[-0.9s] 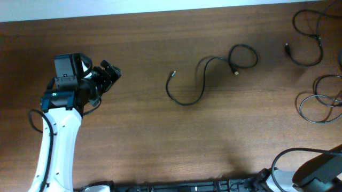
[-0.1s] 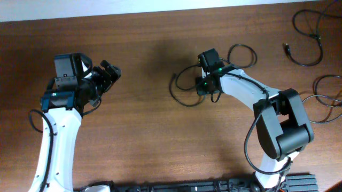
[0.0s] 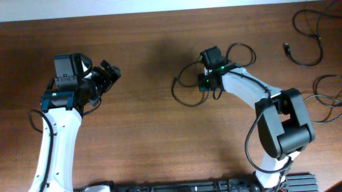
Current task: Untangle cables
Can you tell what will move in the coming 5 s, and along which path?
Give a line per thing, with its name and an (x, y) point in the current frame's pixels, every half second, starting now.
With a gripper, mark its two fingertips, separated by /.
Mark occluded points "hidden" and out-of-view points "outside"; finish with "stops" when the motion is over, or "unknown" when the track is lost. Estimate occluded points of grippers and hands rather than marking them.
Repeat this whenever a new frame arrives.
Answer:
black USB cable: (214, 74) (222, 60) (230, 47) (232, 43) stops
robot's left gripper: (103, 90)/(119, 71) (103, 90)/(119, 71) (103, 90)/(119, 71) (103, 90)/(119, 71) (103, 90)/(119, 71) (103, 90)/(119, 71) (103, 90)/(119, 71) (103, 90)/(119, 71) (103, 90)/(119, 71) (102, 90)/(119, 70) (84, 91)/(103, 76)
robot's right gripper: (207, 83)/(207, 83) (233, 35)/(234, 34) (242, 39)/(270, 38) (256, 100)/(289, 97) (256, 107)/(289, 102) (245, 108)/(275, 102) (241, 104)/(269, 102) stops

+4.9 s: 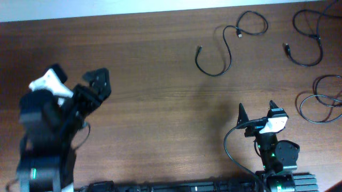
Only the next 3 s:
robot's left gripper: (87, 88)/(106, 72) (76, 109)/(98, 103) (69, 140)/(92, 125) (66, 147)/(98, 142) (86, 112)/(114, 109) (87, 114)/(117, 114) (87, 114)/(117, 114)

